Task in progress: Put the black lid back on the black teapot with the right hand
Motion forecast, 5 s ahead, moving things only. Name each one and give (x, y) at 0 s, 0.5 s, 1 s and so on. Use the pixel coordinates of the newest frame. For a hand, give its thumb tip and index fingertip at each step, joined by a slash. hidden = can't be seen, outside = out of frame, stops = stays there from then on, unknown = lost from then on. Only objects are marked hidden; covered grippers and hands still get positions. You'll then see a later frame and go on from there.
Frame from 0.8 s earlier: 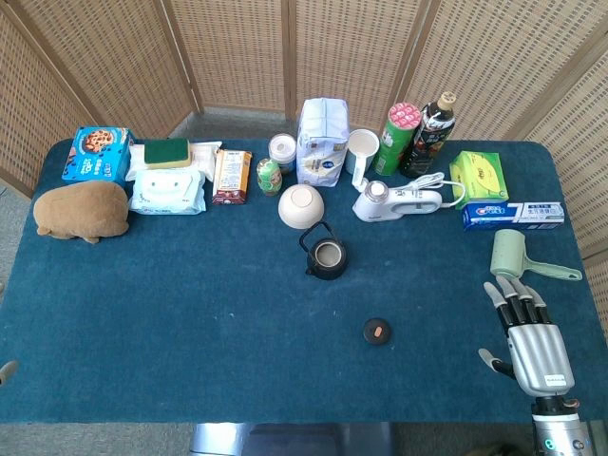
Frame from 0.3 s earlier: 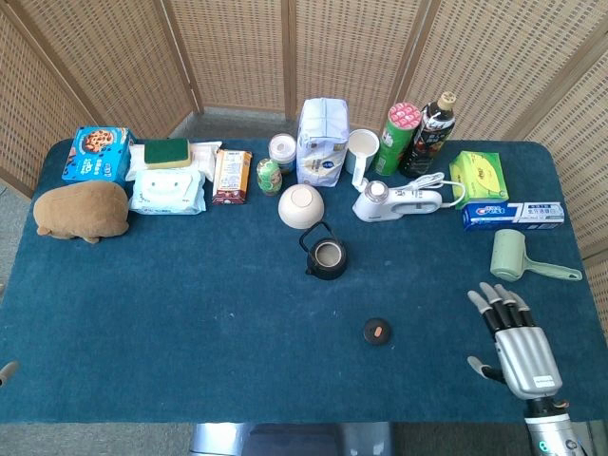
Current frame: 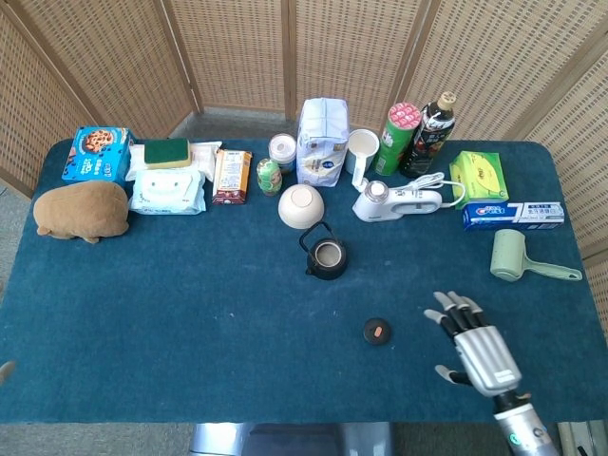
black teapot lid: (377, 332) (377, 332) (377, 332) (377, 332) (377, 332) (376, 332) (369, 329) (361, 300) (355, 272) (349, 261) (342, 257)
left robot hand: (13, 364)/(0, 286) (16, 363)/(2, 284) (18, 363)/(4, 285) (17, 364)/(3, 285) (18, 363)/(5, 285) (20, 364)/(6, 286) (20, 365)/(8, 286) (22, 366)/(12, 287) (24, 366)/(15, 287) (21, 365)/(11, 286) (19, 364)/(7, 285)
right robot hand: (437, 367)/(426, 312) (401, 360)/(385, 315) (388, 354)/(373, 313) (386, 350)/(372, 311) (384, 349)/(372, 314) (382, 347)/(371, 316) (376, 343)/(364, 312) (367, 315)/(358, 284) (359, 287)/(353, 256) (352, 275)/(348, 245) (345, 271)/(342, 242)

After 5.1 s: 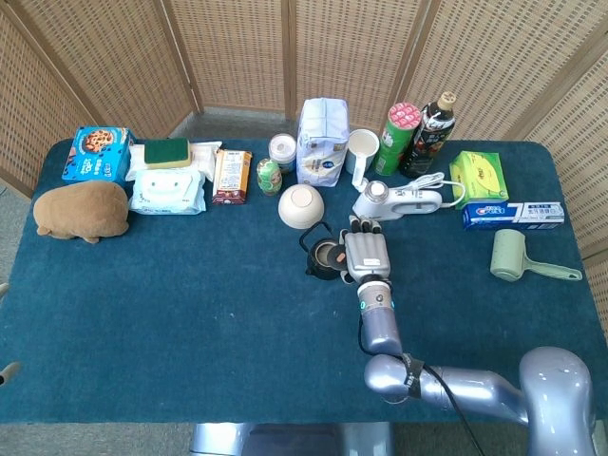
black teapot lid: (340, 257) (331, 255) stops
right robot hand: (343, 272)/(341, 242) (333, 269)/(333, 238) (325, 268)/(324, 237) (319, 266)/(320, 226) (317, 251)/(318, 210) (314, 259)/(314, 205) (311, 259)/(312, 200) (312, 255)/(313, 195) (310, 254)/(311, 195) (303, 255)/(301, 190) (357, 258)/(352, 191)

